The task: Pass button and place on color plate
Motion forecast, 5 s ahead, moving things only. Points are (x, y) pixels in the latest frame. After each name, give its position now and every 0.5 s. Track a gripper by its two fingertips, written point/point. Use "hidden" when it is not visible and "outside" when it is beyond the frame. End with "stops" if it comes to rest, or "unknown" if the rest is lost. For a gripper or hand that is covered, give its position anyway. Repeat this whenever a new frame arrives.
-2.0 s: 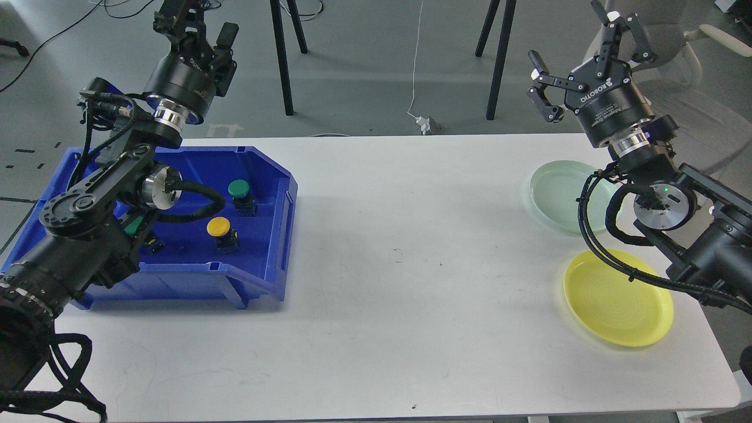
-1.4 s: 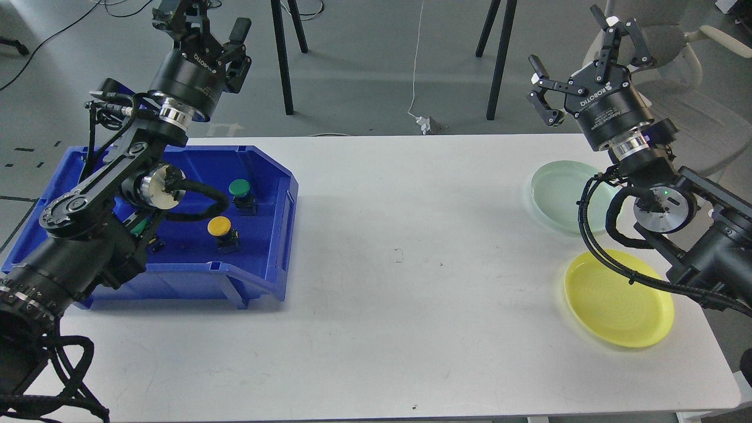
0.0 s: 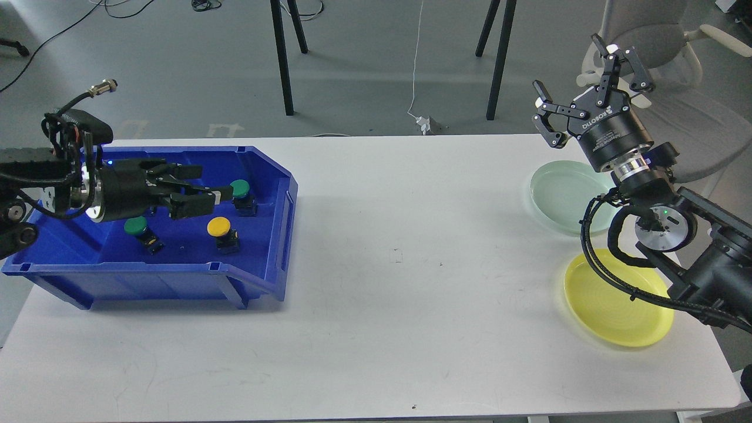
yellow push button: (222, 234) (222, 234) (222, 234) (222, 234) (224, 234) (224, 233) (223, 232) (220, 225) (213, 209) (232, 133) (361, 75)
robot's left gripper: (223, 190)/(194, 174) (239, 213)/(211, 196) (235, 223)/(206, 207) (235, 225)/(205, 210) (233, 226)/(205, 212) (231, 228)/(205, 215) (229, 228)/(210, 219) (228, 225)/(214, 218) (218, 208)/(205, 202) (224, 117)/(212, 115) (362, 51)/(359, 65)

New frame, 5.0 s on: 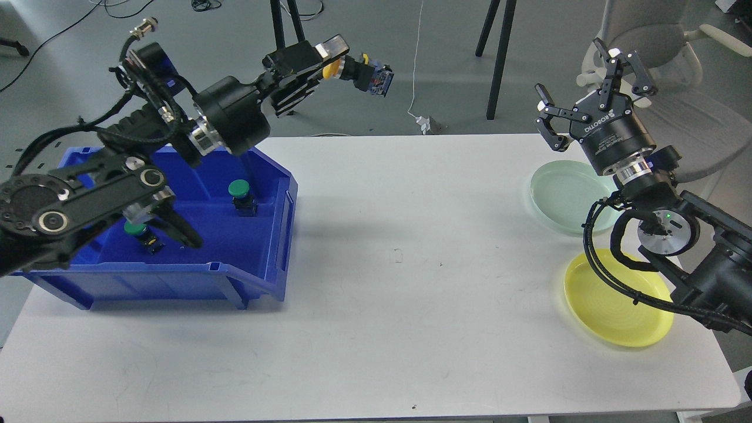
yellow push button: (358, 74) (446, 89) (452, 94) (452, 96) (452, 98) (452, 98) (452, 98) (447, 106) (474, 108) (599, 185) (637, 247)
robot's left gripper: (356, 52)/(353, 66) (428, 75)/(425, 90) (433, 79)/(429, 93) (434, 81)/(429, 95) (435, 82)/(430, 96) (435, 82)/(430, 96) (438, 84)/(432, 98) (437, 82)/(428, 106) stops
robot's right gripper: (595, 40)/(541, 82) (571, 53)/(527, 101) (519, 69)/(476, 123) (492, 69)/(451, 123) (479, 69)/(448, 111) (468, 77)/(450, 101) (462, 78)/(452, 93) (454, 89)/(446, 101) (473, 100)/(466, 110) (610, 159)/(602, 166) (652, 243)/(646, 249)

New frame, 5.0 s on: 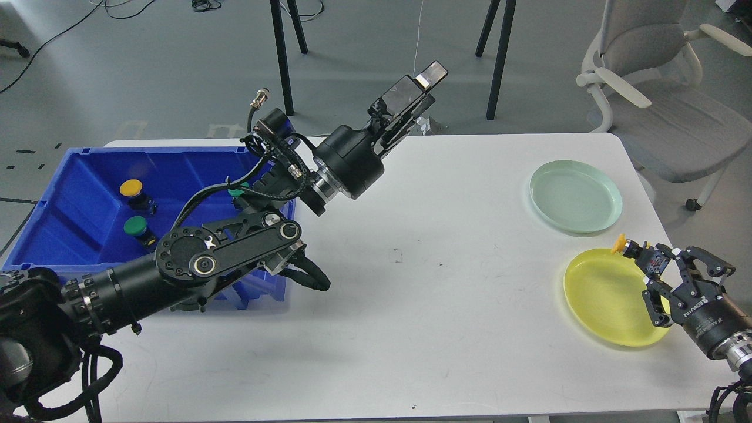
yellow push button: (639, 253) (632, 285) (628, 279) (629, 271) stops
robot's left gripper: (440, 78)/(430, 105) (440, 78)/(430, 105) (440, 78)/(430, 105) (440, 77)/(430, 105) (309, 50)/(306, 80) (183, 55)/(199, 94) (167, 97)/(152, 116) (168, 163)/(131, 154) (158, 201)/(118, 189) (153, 216)/(113, 205) (155, 217)/(114, 207)
robot's right gripper: (652, 248)/(645, 254) (646, 275)/(633, 290) (650, 272)/(628, 296) (662, 253)/(627, 286) (646, 107)/(595, 146) (554, 35)/(504, 80) (539, 50)/(491, 95) (539, 62)/(492, 105) (540, 68)/(494, 111) (540, 73)/(494, 115) (542, 74)/(497, 116)

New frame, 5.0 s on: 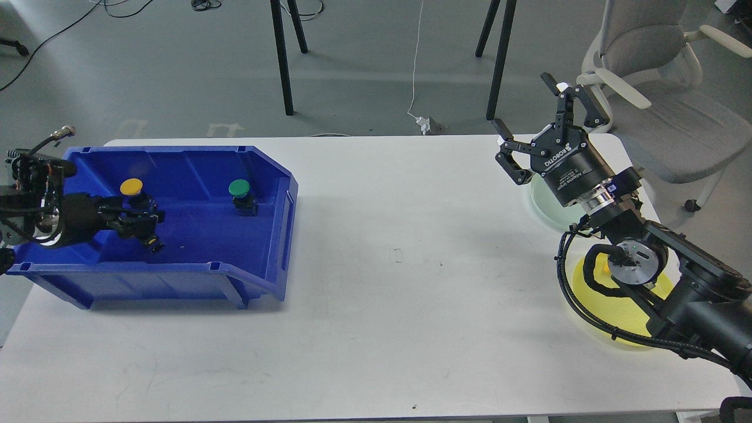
green push button: (142, 233) (142, 233) (142, 233) (143, 233) (143, 233) (144, 232) (147, 226) (159, 189) (283, 103) (378, 80) (448, 105)
robot's left gripper: (155, 217)/(114, 207) (153, 227)/(114, 218) (153, 229)/(120, 222) (151, 228)/(122, 221) (148, 226)/(125, 221) (146, 227)/(127, 223) (145, 221)/(133, 218) (150, 184)/(137, 181) (247, 65)/(243, 72) (421, 73)/(419, 86) (430, 93)/(428, 106)
robot's right gripper: (542, 75)/(497, 116) (543, 80)/(497, 121) (543, 83)/(498, 124) (544, 83)/(499, 125) (544, 83)/(499, 124) (544, 84)/(499, 125) (544, 86)/(499, 127) (544, 86)/(499, 126) (545, 85)/(499, 126) (590, 95)/(552, 140) (548, 118)/(532, 160)

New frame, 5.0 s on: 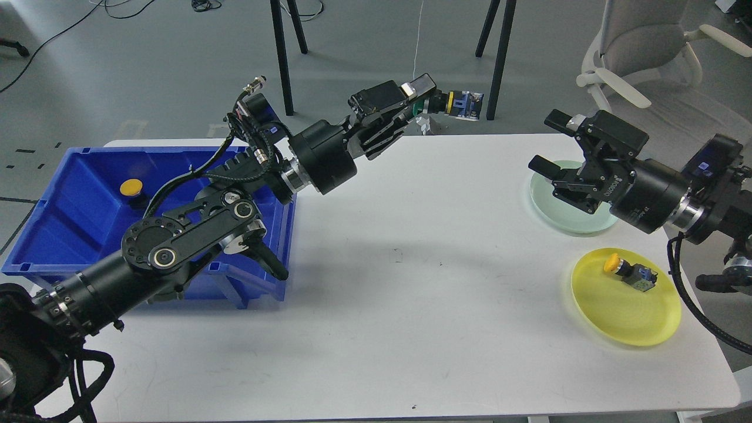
green push button: (448, 105) (451, 105) (451, 104) (451, 103) (451, 103) (451, 103) (448, 102) (448, 102) (449, 102) (471, 90) (538, 63)
robot's right gripper: (551, 117)/(534, 159) (512, 81)/(498, 120) (475, 80)/(469, 116) (464, 85)/(458, 117) (460, 90)/(456, 119) (460, 86)/(457, 110) (448, 97)/(446, 118) (445, 104)/(445, 108) (447, 104)/(447, 107) (461, 95)/(460, 96) (569, 52)/(568, 54)

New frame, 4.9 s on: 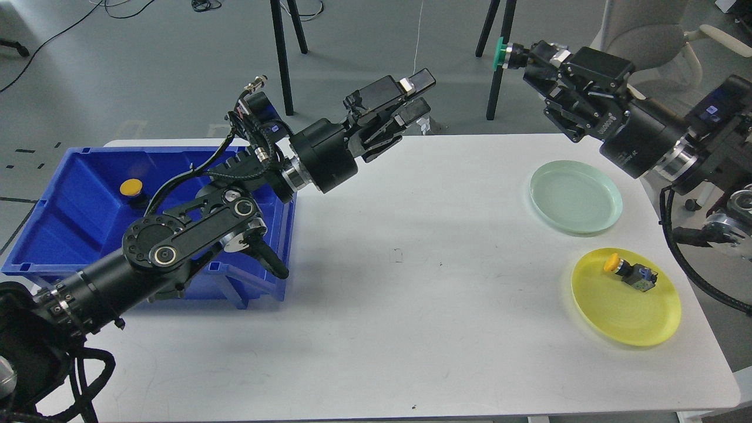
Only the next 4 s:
green push button: (528, 56) (627, 125) (604, 170) (594, 174) (589, 178) (588, 185) (588, 188) hidden hidden
robot's left gripper: (429, 86)/(425, 113) (430, 86)/(426, 113) (429, 87)/(425, 114) (428, 86)/(425, 113) (428, 87)/(425, 114) (428, 87)/(425, 114) (428, 87)/(425, 115) (386, 64)/(387, 95) unknown
robot's right gripper: (550, 54)/(549, 56) (631, 119)/(630, 121) (606, 170)/(604, 172) (594, 168)/(590, 174) (591, 170)/(583, 184) (591, 180)/(582, 196) (591, 177)/(578, 199) (559, 94)/(522, 131) unknown

